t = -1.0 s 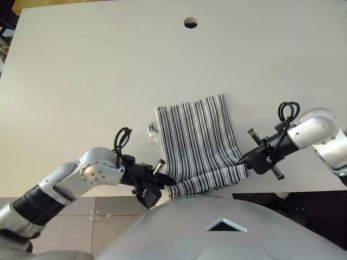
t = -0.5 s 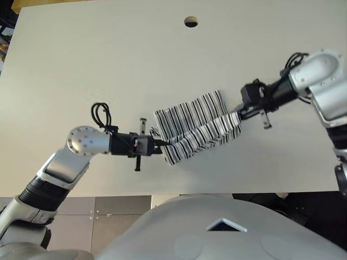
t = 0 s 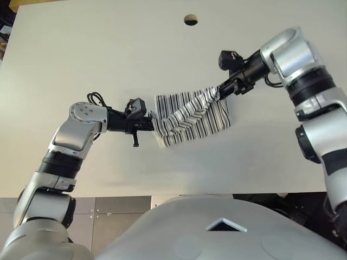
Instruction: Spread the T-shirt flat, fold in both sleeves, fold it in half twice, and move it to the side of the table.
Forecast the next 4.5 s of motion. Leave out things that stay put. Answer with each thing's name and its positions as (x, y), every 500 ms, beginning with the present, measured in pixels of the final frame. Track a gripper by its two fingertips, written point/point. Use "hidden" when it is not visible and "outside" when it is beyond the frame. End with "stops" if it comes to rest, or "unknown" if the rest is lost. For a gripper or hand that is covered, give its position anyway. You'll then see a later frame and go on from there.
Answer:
black and white striped T-shirt: (191, 116) (196, 98) (205, 82) (206, 79) (206, 79) (206, 79) (206, 77) (225, 76) (257, 76) (289, 75)
left gripper: (160, 124)/(160, 127) (157, 99)/(157, 101) (140, 83)/(151, 89) (138, 80)/(155, 89) (137, 80)/(154, 89) (137, 78)/(155, 89) (138, 79)/(156, 90) (139, 80)/(156, 91) stops
right gripper: (213, 93)/(214, 97) (222, 85)/(223, 89) (239, 66)/(227, 80) (228, 34)/(224, 38) (201, 50)/(202, 74) (192, 69)/(189, 84) (192, 46)/(188, 53) (213, 43)/(209, 48) (246, 53)/(242, 60) (279, 63)/(276, 73)

